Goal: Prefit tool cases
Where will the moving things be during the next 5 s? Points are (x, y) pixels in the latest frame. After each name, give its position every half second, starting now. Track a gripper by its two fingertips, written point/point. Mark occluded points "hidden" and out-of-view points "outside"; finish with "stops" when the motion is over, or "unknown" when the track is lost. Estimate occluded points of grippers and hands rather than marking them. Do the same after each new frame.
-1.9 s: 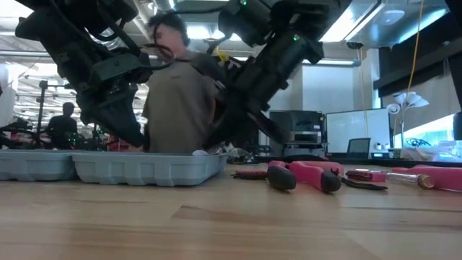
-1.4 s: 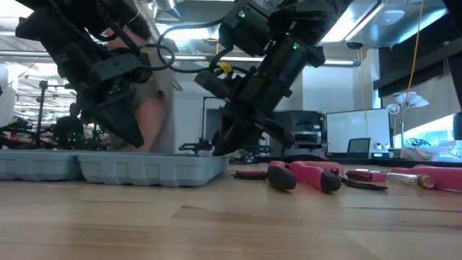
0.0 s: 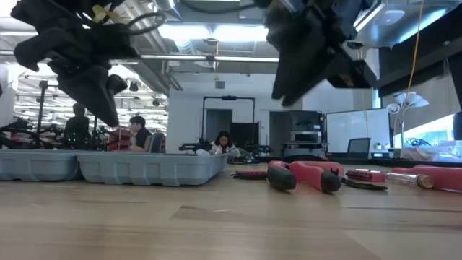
gray plastic tool case: (103, 168) (103, 168) (103, 168) (103, 168) (103, 168) (103, 168) (103, 168) (87, 162) stops
pink and black pliers: (300, 176) (303, 174) (306, 173) (289, 142) (264, 109) (224, 101) (215, 104) (213, 103) (215, 85) (242, 59) (243, 59)
robot's left gripper: (117, 125)/(117, 125) (114, 114)/(114, 114) (114, 114)/(114, 114) (110, 82)/(110, 82) (61, 112)/(61, 112) (46, 131)/(46, 131) (38, 158)/(38, 158) (6, 171)/(6, 171) (71, 105)/(71, 105) (108, 111)/(108, 111) (70, 145)/(70, 145)
robot's right gripper: (278, 101)/(285, 106) (288, 175)/(321, 183) (308, 200)/(312, 200) (296, 167)/(299, 168) (252, 121)/(255, 122) (223, 110)/(225, 112) (212, 114)/(214, 116) (210, 113)/(212, 115) (210, 97)/(212, 99) (238, 70)/(239, 72) (239, 70)/(240, 72)

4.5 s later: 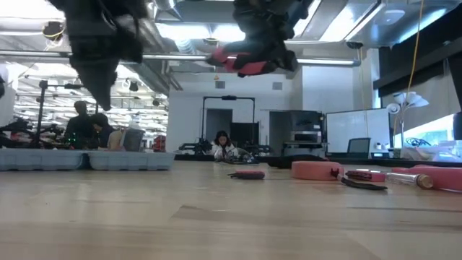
gray plastic tool case: (85, 160) (85, 160) (88, 160) (96, 162) (88, 166) (79, 167) (79, 167) (84, 165) (88, 162) (92, 161) (92, 161)
robot's left gripper: (108, 111)/(108, 111) (70, 145)/(70, 145) (86, 159)/(86, 159) (116, 162)/(116, 162) (140, 126)/(140, 126) (66, 117)/(66, 117) (75, 173)/(75, 173) (67, 182)/(67, 182) (94, 157)/(94, 157) (137, 110)/(137, 110) (128, 146)/(128, 146)

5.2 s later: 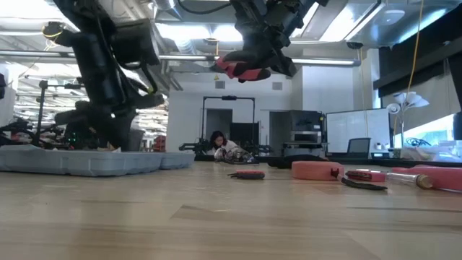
gray plastic tool case: (92, 161) (100, 162) (94, 165) (88, 168) (88, 168) (83, 168) (78, 168) (74, 168) (83, 169) (101, 171) (109, 172)
pink and black pliers: (240, 66) (240, 66) (239, 65) (235, 64) (227, 59) (222, 49) (219, 43) (219, 43) (223, 43) (208, 43) (154, 33)
hex key set in pink holder: (247, 175) (247, 175) (247, 175) (247, 175) (247, 175) (247, 175) (247, 175) (247, 175) (247, 175) (252, 175) (263, 175)
robot's left gripper: (127, 152)/(127, 152) (139, 169)/(139, 169) (136, 170)/(136, 170) (162, 116)/(162, 116) (15, 103)/(15, 103) outside (25, 137)/(25, 137) outside outside (28, 171)/(28, 171) (55, 139)/(55, 139)
robot's right gripper: (237, 77)/(239, 79) (237, 77)/(239, 79) (237, 77)/(238, 79) (233, 75)/(234, 77) (224, 69)/(226, 71) (218, 63)/(219, 65) (215, 57)/(217, 59) (215, 56)/(217, 59) (216, 53)/(217, 56) (214, 53)/(216, 56) (153, 52)/(156, 57)

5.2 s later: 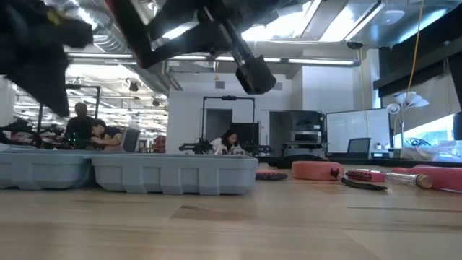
gray plastic tool case: (112, 172) (112, 172) (112, 172) (115, 173) (123, 174) (128, 174) (128, 174) (128, 174) (130, 176) stops
pink and black pliers: (133, 29) (56, 63) (69, 105) (67, 136) (63, 146) (69, 149) (69, 149) (69, 149) (66, 150) (70, 151) (74, 151)
hex key set in pink holder: (268, 175) (268, 175) (268, 175) (269, 174) (273, 175) (274, 176) (274, 176) (274, 176) (284, 176) (297, 178) (301, 178)
robot's left gripper: (69, 116)/(69, 116) (79, 57)/(79, 57) (78, 56)/(78, 56) (80, 55)/(80, 55) (80, 56)/(80, 56) (65, 63)/(65, 63) (58, 104)/(58, 104) (87, 139)/(87, 139) (126, 151)/(126, 151) (135, 158)/(135, 158) (132, 93)/(132, 93)
robot's right gripper: (139, 56)/(142, 60) (79, 90)/(82, 94) (105, 128)/(109, 131) (103, 158)/(107, 161) (90, 149)/(114, 163) (149, 113)/(170, 120) (167, 84)/(167, 84) outside outside outside outside

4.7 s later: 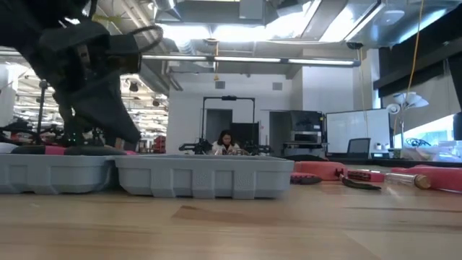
gray plastic tool case: (133, 175) (133, 175) (132, 175) (135, 175) (144, 174) (152, 174) (155, 174) (155, 174) (156, 174) (156, 173) (150, 173)
pink and black pliers: (74, 151) (74, 151) (74, 151) (77, 151) (85, 152) (94, 153) (100, 157) (100, 157) (101, 157) (105, 157) (101, 157)
robot's left gripper: (139, 140)/(139, 140) (114, 98)/(114, 98) (103, 123)/(103, 123) (105, 125)/(105, 125) (70, 146)/(70, 146) (68, 161)/(68, 161) (68, 162)/(68, 162) (68, 162)/(68, 162) (71, 161)/(71, 161) (73, 160)/(73, 160) (59, 166)/(59, 166)
robot's right gripper: outside (5, 60)/(5, 60) (44, 138)/(44, 138) (69, 155)/(69, 155) (130, 88)/(130, 88) (119, 151)/(119, 151) (127, 160)/(127, 160) (132, 110)/(132, 110) (114, 155)/(114, 155) (145, 127)/(145, 127) (297, 65)/(297, 65)

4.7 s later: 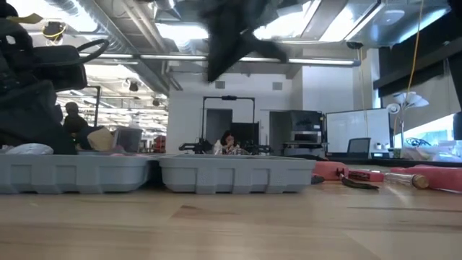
gray plastic tool case: (157, 173) (146, 173) (136, 172) (131, 172) (131, 172) (131, 172) (131, 172) (131, 172) (153, 173) (216, 175) (266, 177)
pink and black pliers: (107, 157) (97, 157) (87, 156) (83, 156) (83, 156) (83, 156) (83, 156) (83, 156) (100, 157) (164, 158) (215, 160)
pink tape measure: (322, 170) (322, 170) (322, 170) (322, 170) (323, 166) (317, 155) (307, 142) (206, 77) (182, 82) (179, 100) (177, 115)
robot's left gripper: (72, 158)/(72, 158) (52, 162)/(52, 162) (103, 85)/(103, 85) (136, 53)/(136, 53) (131, 63)/(131, 63) (128, 69)/(128, 69) (133, 62)/(133, 62) (71, 114)/(71, 114) (27, 164)/(27, 164) (126, 147)/(126, 147) (108, 102)/(108, 102)
robot's right gripper: (209, 83)/(209, 83) (305, 78)/(305, 78) (314, 96)/(314, 96) (309, 132)/(310, 140) (331, 155)/(311, 154) (331, 181)/(312, 176) (305, 149)/(302, 150) (188, 68)/(207, 89) (161, 69)/(184, 94) (155, 73)/(183, 101) (141, 118)/(177, 144)

